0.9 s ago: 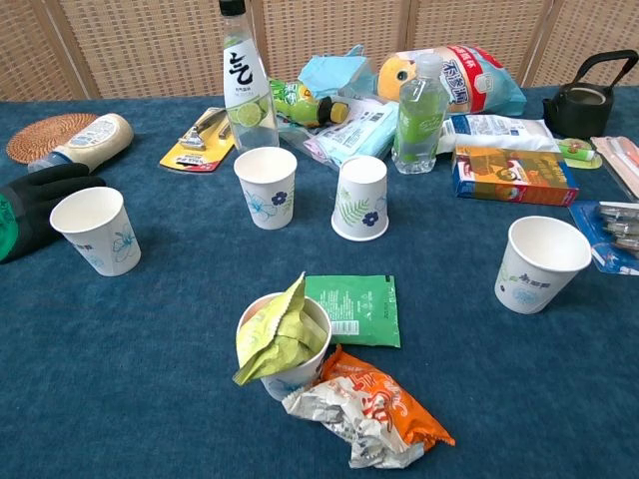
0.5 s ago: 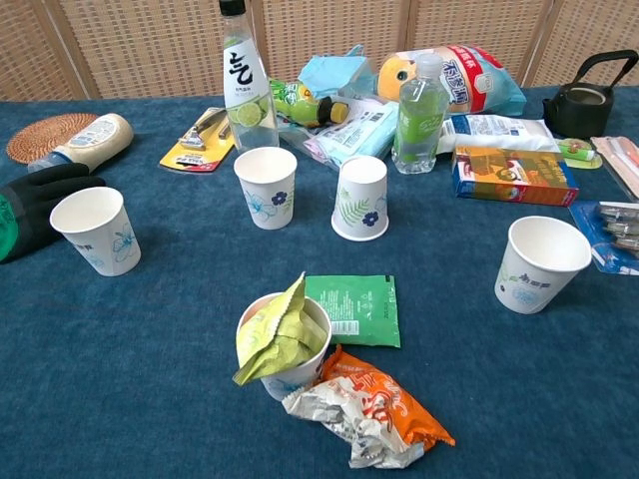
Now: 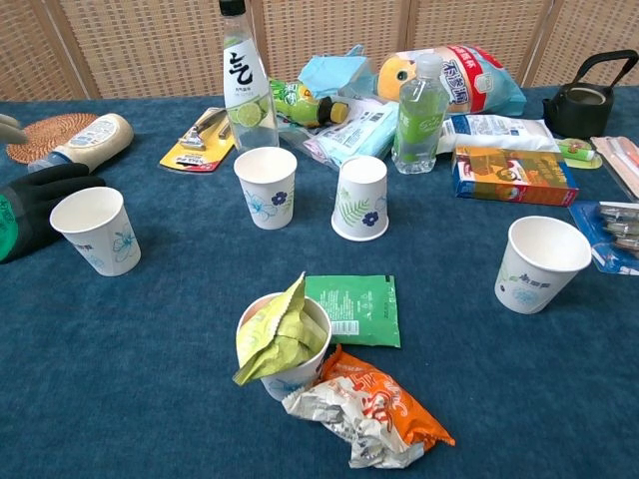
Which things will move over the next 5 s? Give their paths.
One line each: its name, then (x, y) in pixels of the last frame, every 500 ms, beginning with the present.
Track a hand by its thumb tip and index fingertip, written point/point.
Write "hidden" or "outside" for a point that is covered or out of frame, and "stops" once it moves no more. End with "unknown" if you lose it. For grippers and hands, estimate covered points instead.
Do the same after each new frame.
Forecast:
white floral paper cup: (97, 231) (97, 231) (93, 227) (72, 208) (54, 197) (100, 225) (143, 240) (144, 240) (145, 239) (142, 239) (123, 222)
left robot hand: (0, 228)/(25, 139) (57, 247)/(111, 171) (85, 248)/(125, 193) (69, 227)/(102, 186) (49, 222)/(89, 183) (80, 247)/(136, 203) (84, 237)/(164, 162) (71, 246)/(133, 169) (83, 252)/(134, 182) (105, 249)/(143, 199) (93, 230)/(124, 189)

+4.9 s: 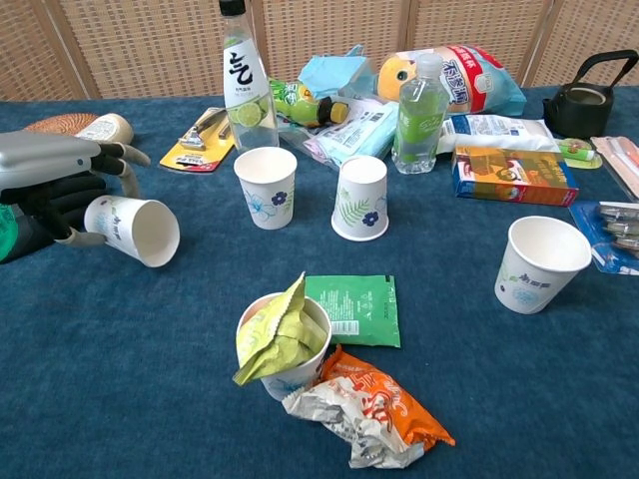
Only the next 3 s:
white floral paper cup: (133, 231) (82, 187) (87, 194) (107, 224) (114, 239) stops
left robot hand: (104, 239)/(133, 198) (49, 191)/(90, 156) (57, 187)/(105, 165) (78, 219)/(130, 204) (70, 209)/(157, 161) (14, 149)/(69, 93) outside

